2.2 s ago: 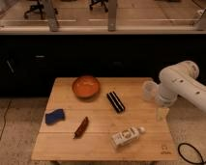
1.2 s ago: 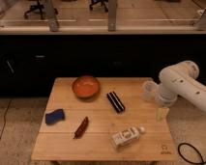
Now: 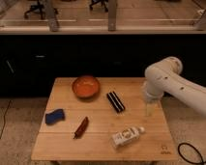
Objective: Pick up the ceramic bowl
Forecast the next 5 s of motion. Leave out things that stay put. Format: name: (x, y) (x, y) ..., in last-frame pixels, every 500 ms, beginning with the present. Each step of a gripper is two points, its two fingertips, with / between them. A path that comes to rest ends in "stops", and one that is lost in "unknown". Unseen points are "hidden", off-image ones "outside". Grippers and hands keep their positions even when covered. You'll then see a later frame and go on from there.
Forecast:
robot's right gripper: (149, 114)/(142, 92) (140, 111)/(133, 89) (129, 107)/(121, 87) (124, 105)/(114, 85) (117, 104)/(106, 85) (113, 103)/(101, 85) (109, 101)/(96, 84) (107, 100)/(93, 83) (104, 97)/(90, 82) (100, 96)/(87, 82) (100, 98)/(86, 83)

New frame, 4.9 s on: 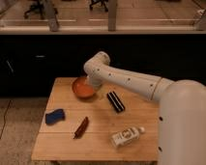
robot's right gripper: (100, 98)/(86, 83) (99, 98)/(86, 84) (100, 99)/(86, 86) (100, 100)/(87, 86) (101, 99)/(88, 87) (101, 99)/(88, 86) (101, 99)/(88, 87) (101, 100)/(88, 87) (101, 100)/(88, 87) (101, 100)/(89, 87) (99, 98)/(91, 90)

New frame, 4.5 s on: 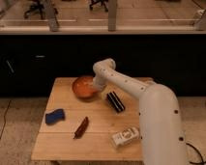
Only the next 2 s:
orange ceramic bowl: (86, 87) (86, 87) (86, 86) (86, 84) (87, 81)
robot's right gripper: (101, 100)/(89, 87) (99, 98)/(91, 90) (97, 96)/(93, 92) (96, 90)/(95, 89) (96, 86)/(95, 85)

